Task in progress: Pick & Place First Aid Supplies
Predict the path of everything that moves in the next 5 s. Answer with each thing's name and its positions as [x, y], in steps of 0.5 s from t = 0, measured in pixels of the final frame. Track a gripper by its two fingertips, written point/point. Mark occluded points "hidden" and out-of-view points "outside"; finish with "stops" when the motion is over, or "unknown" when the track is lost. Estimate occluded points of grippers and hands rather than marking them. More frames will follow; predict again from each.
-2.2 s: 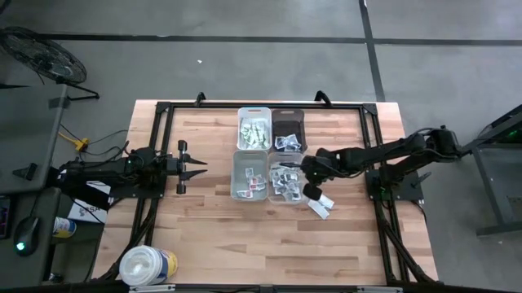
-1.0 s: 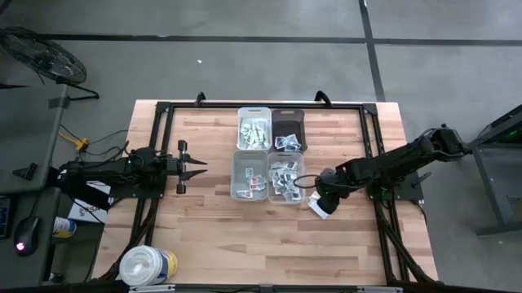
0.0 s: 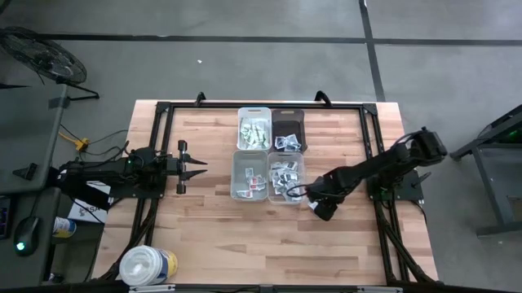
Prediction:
robot's right gripper: [330, 207]/[334, 202] [332, 205]/[333, 204] [324, 203]/[324, 203] [297, 171]/[297, 171] [269, 145]/[269, 145] [256, 135]/[256, 135] [260, 138]/[262, 136] [273, 141]/[277, 137] [308, 169]/[313, 165] [325, 204]/[328, 198] [330, 217]/[328, 210]

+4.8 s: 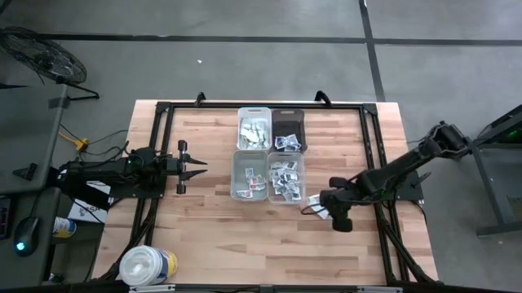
long white bandage packet: [318, 209] [318, 209] [318, 209] [318, 209] [316, 213] [315, 215] hidden [281, 173] [262, 148] [256, 136] [256, 135]
robot's right gripper: [329, 215]/[328, 208] [328, 218]/[324, 212] [327, 217]/[323, 211] [327, 219]/[324, 214] [324, 217]/[324, 217] [319, 223]/[319, 223] [312, 227]/[312, 226] [285, 182]/[285, 182] [262, 150]/[262, 150] [261, 137]/[261, 136] [260, 138]/[262, 134]

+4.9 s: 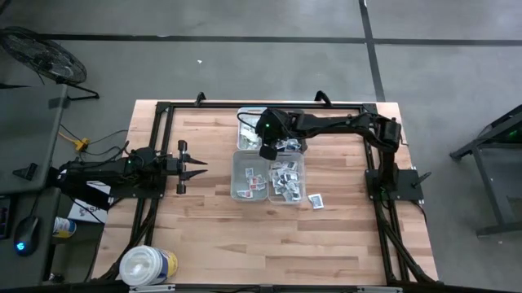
small square wipe packet: [316, 201] [316, 201] [316, 201] [316, 201] hidden hidden hidden [312, 205] [320, 213] [329, 223] [312, 208]
robot's right gripper: [261, 138]/[262, 135] [268, 137]/[272, 129] [311, 163]/[317, 158] [316, 193]/[326, 189] [315, 206]/[325, 199] [314, 208]/[323, 199] [320, 205]/[324, 201] [321, 210]/[321, 210] [315, 223]/[315, 222] [334, 232]/[334, 232] [310, 214]/[310, 214]

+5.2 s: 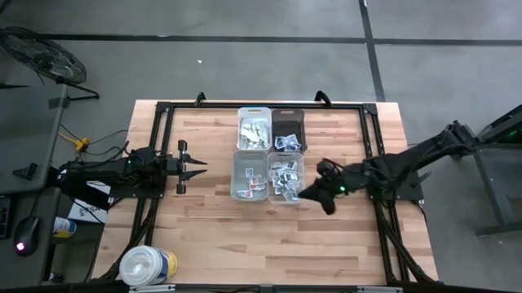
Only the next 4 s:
small square wipe packet: [298, 195] [290, 182] hidden [282, 173] stops
robot's right gripper: [300, 197]/[300, 197] [291, 182]/[291, 182] [292, 175]/[292, 175] [291, 177]/[291, 170] [297, 177]/[301, 168] [314, 181]/[314, 172] [323, 190]/[319, 179] [328, 192]/[324, 180] [327, 189]/[324, 178]

